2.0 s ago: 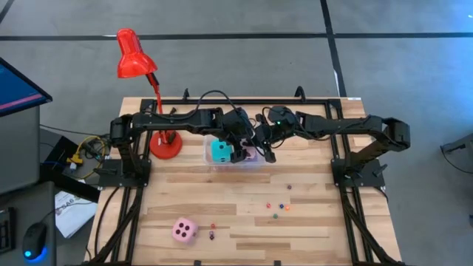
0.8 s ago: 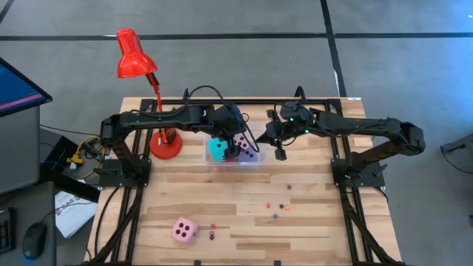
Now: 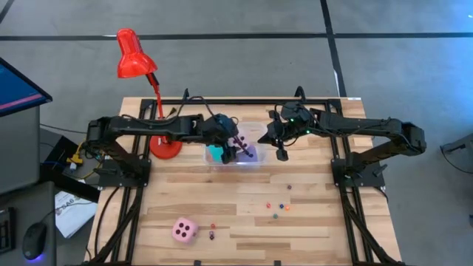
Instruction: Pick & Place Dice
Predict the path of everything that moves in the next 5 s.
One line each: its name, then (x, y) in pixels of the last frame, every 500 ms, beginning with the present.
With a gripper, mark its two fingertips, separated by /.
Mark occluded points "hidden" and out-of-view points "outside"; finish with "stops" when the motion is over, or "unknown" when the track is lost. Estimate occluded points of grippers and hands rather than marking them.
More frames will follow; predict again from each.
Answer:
robot's left gripper: (236, 133)/(241, 148) (228, 128)/(233, 141) (215, 135)/(219, 147) stops
robot's right gripper: (258, 143)/(258, 143) (259, 143)/(259, 143) (256, 144)/(256, 144) (261, 151)/(261, 151) (262, 148)/(262, 148) (252, 131)/(252, 131) (245, 122)/(245, 122) (236, 129)/(236, 129) (242, 137)/(242, 137) (250, 149)/(250, 149) (259, 154)/(259, 154)

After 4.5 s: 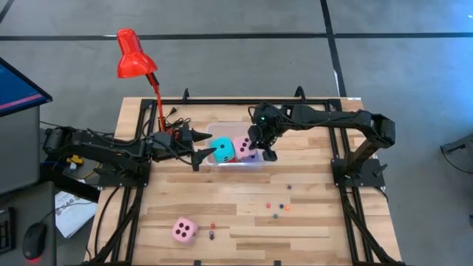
large pink die: (244, 147) (240, 142) (236, 137) stops
robot's left gripper: (213, 136)/(217, 148) (213, 136)/(217, 148) (213, 136)/(217, 148) (213, 136)/(217, 148) (213, 135)/(217, 148) (213, 136)/(217, 149) (213, 136)/(217, 149) (213, 136)/(217, 149) (213, 133)/(217, 146) (213, 132)/(217, 145) (222, 125)/(228, 137)
robot's right gripper: (250, 149)/(250, 149) (259, 154)/(259, 154) (254, 142)/(254, 142) (255, 143)/(255, 143) (252, 143)/(252, 143) (271, 131)/(271, 131) (291, 123)/(291, 123) (295, 126)/(295, 126) (295, 127)/(295, 127) (295, 127)/(295, 127) (286, 128)/(286, 128)

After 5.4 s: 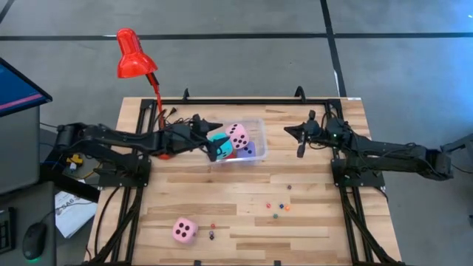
robot's left gripper: (224, 125)/(230, 137) (221, 141)/(225, 154) (222, 142)/(226, 156) (223, 141)/(227, 154) (224, 140)/(228, 153) (222, 143)/(226, 155) (218, 135)/(225, 146) (214, 136)/(220, 149) (195, 138)/(198, 152) (192, 149)/(192, 164) (192, 149)/(192, 164)
robot's right gripper: (284, 128)/(284, 128) (284, 129)/(284, 129) (284, 129)/(284, 129) (284, 130)/(284, 130) (282, 134)/(282, 134) (281, 136)/(281, 136) (278, 136)/(278, 136) (278, 146)/(278, 146) (280, 146)/(280, 146) (288, 153)/(288, 153) (293, 159)/(293, 159)

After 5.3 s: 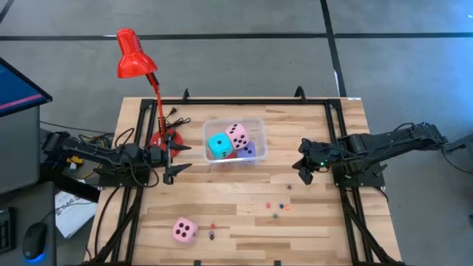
robot's right gripper: (293, 166)/(293, 166) (292, 164)/(292, 164) (289, 166)/(292, 161) (287, 174)/(293, 161) (290, 184)/(297, 172) (293, 192)/(298, 180) (285, 192)/(290, 180) (285, 193)/(290, 180) stops

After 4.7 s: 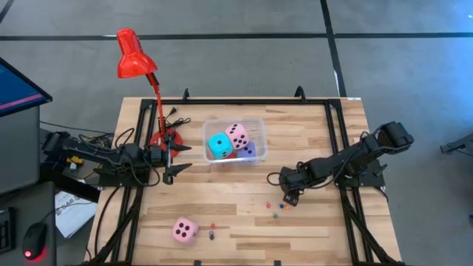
robot's right gripper: (287, 192)/(290, 184) (289, 190)/(291, 185) (289, 187)/(291, 184) (287, 185)/(288, 183) (279, 166)/(280, 163) (265, 144)/(266, 142) (255, 133)/(256, 130) (253, 138)/(254, 136) (253, 140)/(255, 134) (251, 142)/(256, 133) (250, 138)/(256, 130)

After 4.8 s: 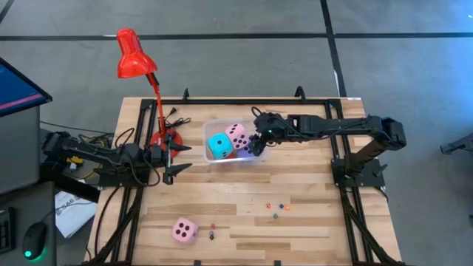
large teal die: (220, 146) (220, 146) (220, 146) (220, 146) (220, 146) (220, 146) (220, 146) (220, 146) (220, 146) (224, 142) (228, 140)
robot's right gripper: (250, 138)/(256, 131) (250, 138)/(256, 130) (244, 136)/(251, 131) (245, 142)/(252, 136) (244, 139)/(251, 133) (242, 138)/(248, 132) (252, 134)/(257, 129) (256, 124)/(256, 123) (255, 127)/(255, 127) (258, 122)/(258, 122) (263, 119)/(263, 119)

